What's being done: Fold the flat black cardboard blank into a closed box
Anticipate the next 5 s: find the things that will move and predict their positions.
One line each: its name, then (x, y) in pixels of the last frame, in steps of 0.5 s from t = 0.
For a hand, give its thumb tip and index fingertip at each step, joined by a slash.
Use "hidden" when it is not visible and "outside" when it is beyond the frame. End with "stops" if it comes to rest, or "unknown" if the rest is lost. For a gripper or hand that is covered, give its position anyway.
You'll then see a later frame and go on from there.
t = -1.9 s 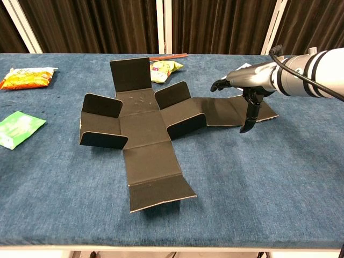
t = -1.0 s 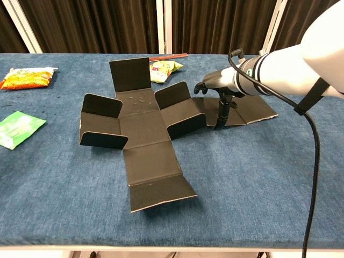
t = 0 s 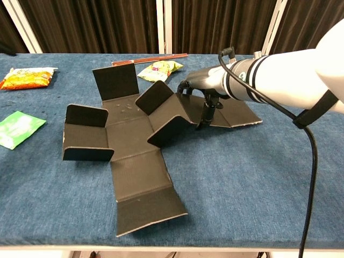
black cardboard box: (145, 132) (145, 130) (144, 127) (145, 123) (148, 120) (146, 115) (142, 115) (141, 117) (139, 116) (134, 113) (115, 101)
left robot hand: outside (49, 145)/(71, 85) (61, 144)/(86, 82) (102, 138)/(107, 78) (111, 136)/(117, 83) (116, 138)/(115, 91) (119, 140)/(115, 96) (122, 140)/(114, 99) (122, 138)/(113, 100) (118, 134)/(109, 98) (98, 120)/(85, 87)
right robot hand: (198, 128)/(179, 94) (198, 128)/(180, 94) (193, 127)/(174, 91) (190, 119)/(161, 81) (187, 105)/(144, 73) (178, 98)/(126, 71) (169, 98)/(121, 74) (164, 99)/(117, 76) (163, 100)/(108, 65) (163, 106)/(111, 54) (187, 76)/(187, 25)

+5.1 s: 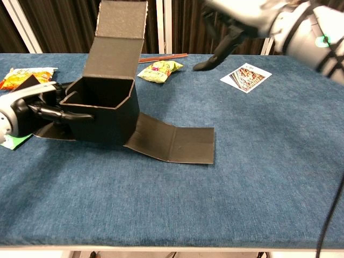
black cardboard box: (110, 98) (83, 48) (66, 30) (79, 33) (96, 41) (108, 62) (129, 97) (132, 112) (132, 113) (132, 114) (134, 117)
left robot hand: (94, 117)/(80, 84) (56, 52)/(46, 46) (34, 2)/(39, 12) (43, 9)/(50, 19) (71, 32)/(60, 32) (93, 69)/(81, 49) (121, 116)/(107, 82) (124, 137)/(117, 94) (125, 140)/(116, 97) (125, 143)/(119, 96) (128, 140)/(121, 95)
right robot hand: (193, 68)/(205, 19) (259, 34)/(293, 11) (211, 28)/(234, 11) (154, 8)/(157, 0) (143, 17)/(131, 0) (140, 63)/(113, 12) (156, 111)/(117, 68) (164, 133)/(126, 93) (161, 128)/(125, 90) (161, 131)/(131, 102) (165, 135)/(136, 109)

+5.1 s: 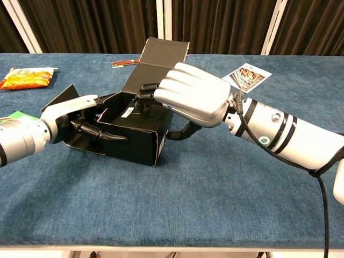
black cardboard box: (134, 118) (133, 114) (133, 112) (133, 111) (133, 109) (136, 107) (137, 100) (137, 90) (142, 82) (148, 73) (160, 51)
left robot hand: (129, 139)/(121, 95) (128, 137)/(120, 94) (128, 137)/(120, 93) (129, 136)/(120, 93) (127, 135)/(119, 93) (125, 135)/(119, 92) (126, 128)/(118, 87) (130, 117)/(117, 80) (132, 113)/(119, 74) (127, 112)/(117, 67) (90, 83)/(70, 27)
right robot hand: (167, 136)/(138, 110) (166, 140)/(135, 113) (175, 144)/(140, 114) (172, 147)/(146, 119) (173, 144)/(148, 117) (178, 135)/(148, 94) (182, 129)/(163, 69) (172, 124)/(184, 75) (153, 109)/(170, 68) (155, 97)/(172, 62) (170, 71)/(189, 46)

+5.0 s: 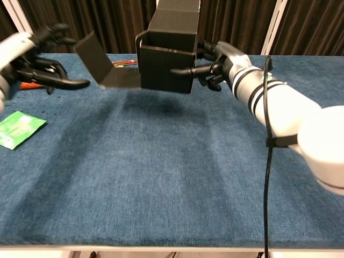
black cardboard box: (160, 51) (155, 38) (150, 48) (147, 65) (145, 74) (146, 82) (145, 90) (147, 106) (150, 108) (154, 107) (151, 105)
left robot hand: (90, 83)/(70, 27) (89, 82)/(85, 41) (104, 76)/(104, 36) (112, 65)/(114, 45) (111, 81)/(112, 59) (107, 93)/(122, 54) (108, 109)/(131, 69) (114, 133)/(133, 104) (120, 147)/(139, 115) (121, 151)/(142, 118) (118, 145)/(139, 116)
right robot hand: (170, 71)/(189, 46) (167, 55)/(190, 35) (158, 66)/(182, 42) (149, 88)/(173, 54) (147, 100)/(168, 63) (153, 107)/(170, 71) (154, 114)/(168, 76) (158, 125)/(166, 85) (161, 132)/(169, 90) (164, 136)/(172, 92) (161, 133)/(169, 89)

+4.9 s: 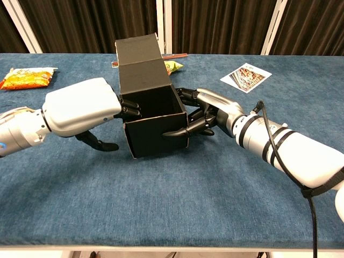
black cardboard box: (152, 106) (146, 98) (145, 90) (141, 90) (139, 92) (139, 92) (139, 92) (141, 92) (147, 87) (153, 76) (142, 102)
left robot hand: (119, 147)/(140, 118) (114, 136)/(135, 104) (101, 127)/(131, 80) (81, 110)/(108, 49) (83, 113)/(97, 44) (96, 120)/(102, 67) (112, 121)/(114, 81) (128, 119)/(124, 84) (137, 115)/(128, 79) (138, 114)/(128, 65) (134, 123)/(123, 85)
right robot hand: (162, 134)/(170, 91) (156, 126)/(166, 83) (153, 117)/(165, 77) (147, 115)/(160, 76) (152, 121)/(163, 80) (188, 103)/(193, 51) (216, 84)/(217, 24) (228, 84)/(228, 26) (219, 79)/(218, 31) (189, 54)/(180, 13) (119, 53)/(128, 11)

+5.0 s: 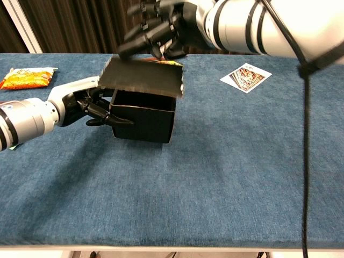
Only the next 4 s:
black cardboard box: (142, 102) (135, 109) (137, 111) (138, 112) (138, 112) (139, 110) (143, 108) (146, 106) (147, 104)
left robot hand: (134, 123)/(123, 85) (129, 121)/(118, 91) (114, 136)/(112, 97) (93, 139)/(99, 94) (64, 116)/(70, 65) (43, 89)/(43, 32) (41, 84)/(40, 26) outside outside
right robot hand: (119, 53)/(128, 11) (138, 97)/(130, 41) (137, 102)/(130, 46) (137, 106)/(129, 49) (138, 110)/(126, 54) (140, 112)/(125, 67) (148, 115)/(135, 85) (180, 99)/(160, 48) outside

